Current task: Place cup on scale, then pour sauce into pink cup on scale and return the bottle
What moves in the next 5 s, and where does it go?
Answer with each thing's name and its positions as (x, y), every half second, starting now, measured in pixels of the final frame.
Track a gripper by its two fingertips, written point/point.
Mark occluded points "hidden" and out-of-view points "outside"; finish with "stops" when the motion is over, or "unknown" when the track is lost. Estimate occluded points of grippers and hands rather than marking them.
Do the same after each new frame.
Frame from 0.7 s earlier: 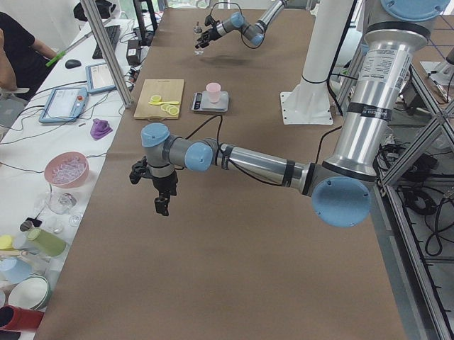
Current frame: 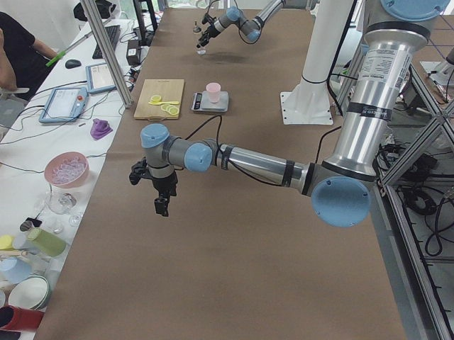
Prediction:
robot's right gripper: (198, 47)/(199, 42) (197, 46)/(199, 41) (197, 46)/(199, 41) (198, 48)/(199, 43) (198, 48)/(199, 43) (198, 48)/(199, 43) (198, 48)/(200, 42) (199, 48)/(201, 41) (203, 45)/(205, 38) (213, 38)/(215, 32) (217, 26)/(218, 21)

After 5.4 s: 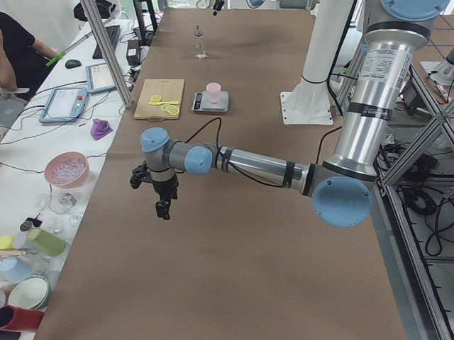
robot's left gripper: (167, 219)/(175, 200) (166, 217)/(174, 198) (162, 217)/(171, 198) (163, 231)/(173, 208) (179, 251)/(188, 226) (184, 255)/(192, 229) (183, 254)/(192, 229) (185, 257)/(193, 231) (190, 261)/(198, 235) stops
robot's right gripper: (215, 16)/(214, 10) (212, 5)/outside (217, 4)/outside (220, 4)/outside (225, 5)/outside (226, 7)/(227, 2) stops

